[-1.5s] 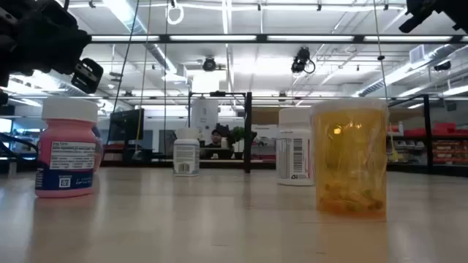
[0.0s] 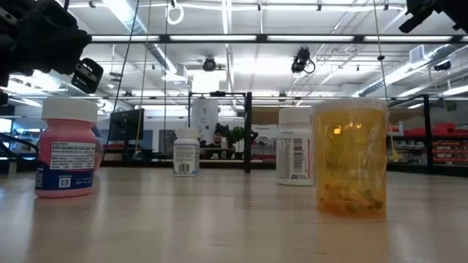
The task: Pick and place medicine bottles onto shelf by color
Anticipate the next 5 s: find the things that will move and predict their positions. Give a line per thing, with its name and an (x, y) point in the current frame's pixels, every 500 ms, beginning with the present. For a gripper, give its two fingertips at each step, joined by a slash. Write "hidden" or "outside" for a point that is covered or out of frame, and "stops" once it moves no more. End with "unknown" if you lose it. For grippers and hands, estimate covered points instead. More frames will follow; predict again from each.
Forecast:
robot's left gripper: (91, 44)/(87, 41) (108, 28)/(105, 26) outside outside outside outside outside (165, 47)/(172, 27) (156, 69)/(166, 54) (174, 93)/(178, 83) (190, 118)/(189, 118)
robot's right gripper: outside outside outside outside outside outside outside (301, 7)/(310, 34) (306, 13)/(313, 37) (331, 35)/(338, 55) (355, 27)/(366, 49)

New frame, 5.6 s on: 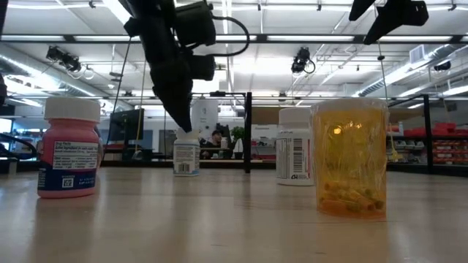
small white medicine bottle: (186, 153) (202, 133) (219, 110) (236, 93) (253, 92) (269, 91) (271, 91) (271, 75) (277, 60) (283, 48) (281, 50)
robot's left gripper: (188, 134)/(187, 132) (187, 143)/(187, 141) (190, 137)/(192, 134) (240, 62)/(244, 53) (260, 57)/(265, 52) (262, 84)/(268, 81) (261, 85)/(266, 82) (261, 70)/(265, 66) (269, 50)/(274, 43) (271, 44)/(277, 36) (276, 38)/(283, 30)
robot's right gripper: (353, 23)/(366, 45) (353, 23)/(366, 45) (353, 23)/(366, 45) (355, 22)/(368, 45) (373, 16)/(386, 43) (368, 16)/(382, 43) (361, 20)/(376, 45) (332, 35)/(346, 48) (312, 54)/(329, 58) (294, 46)/(309, 55) (294, 47)/(309, 56)

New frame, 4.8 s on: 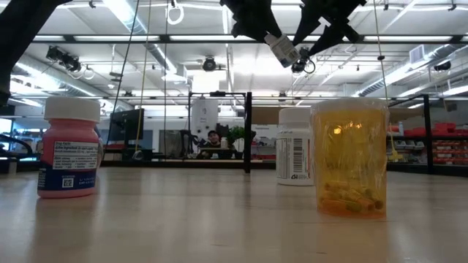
small white medicine bottle: (282, 49) (279, 50) (275, 51) (271, 53) (259, 77) (262, 90) (266, 94) (268, 97) (263, 99) stops
robot's left gripper: (274, 41)/(280, 33) (278, 37)/(285, 28) (281, 32)/(289, 23) (269, 45)/(276, 38) (258, 69)/(266, 65) (262, 83)/(269, 80) (264, 84)/(271, 81) (267, 87)/(275, 85) (261, 91)/(268, 89) stops
robot's right gripper: (294, 47)/(309, 56) (293, 47)/(309, 55) (291, 44)/(307, 54) (302, 52)/(318, 64) (304, 31)/(321, 51) (310, 15)/(328, 40) (310, 7)/(328, 34) stops

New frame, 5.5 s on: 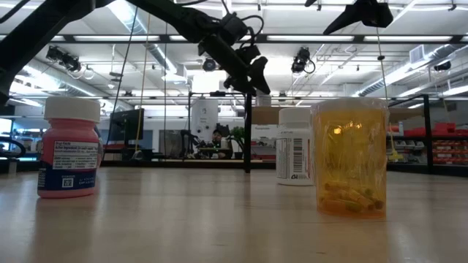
robot's left gripper: (260, 95)/(270, 91) (257, 85)/(267, 80) (241, 51)/(250, 39) (224, 26)/(233, 6) (219, 16)/outside (216, 17)/outside (221, 15)/outside (229, 12)/outside (237, 8)/outside (237, 7)/outside (232, 9)/outside
robot's right gripper: (308, 9)/(325, 35) (308, 9)/(325, 35) (317, 12)/(334, 39) (368, 66)/(383, 77) (353, 105)/(369, 110) (359, 127)/(379, 132) (349, 129)/(368, 133) (348, 128)/(368, 133) (354, 136)/(376, 139) (351, 134)/(372, 139) (348, 122)/(360, 126)

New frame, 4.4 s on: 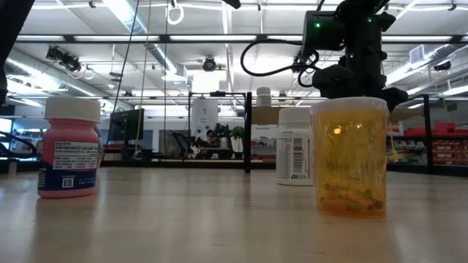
robot's left gripper: (237, 7)/outside (236, 8)/outside outside outside outside outside outside outside outside outside outside
robot's right gripper: (349, 135)/(372, 139) (357, 131)/(370, 135) (311, 75)/(318, 80) (340, 80)/(340, 89) (359, 102)/(347, 109) (348, 91)/(341, 101) (351, 109)/(341, 116) (351, 130)/(342, 135) (352, 135)/(344, 139) (334, 109)/(330, 115) (298, 47)/(303, 55)

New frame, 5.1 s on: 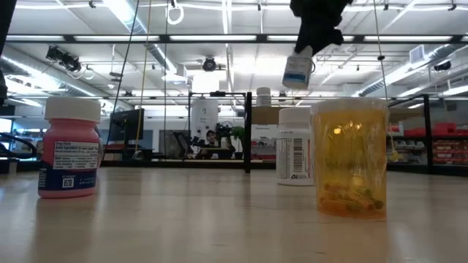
white bottle with blue label: (298, 68) (291, 88) (284, 91) (280, 90) (277, 90) (276, 89) (277, 91) (277, 93) (277, 93) (277, 93) (273, 92)
robot's right gripper: (297, 55)/(304, 62) (287, 75)/(297, 81) (279, 79)/(289, 83) (272, 78)/(285, 82) (270, 78)/(283, 81) (269, 78)/(285, 82) (267, 73)/(284, 78) (297, 65)/(311, 64) (294, 82)/(309, 83) (288, 81)/(303, 83) (283, 79)/(299, 83)

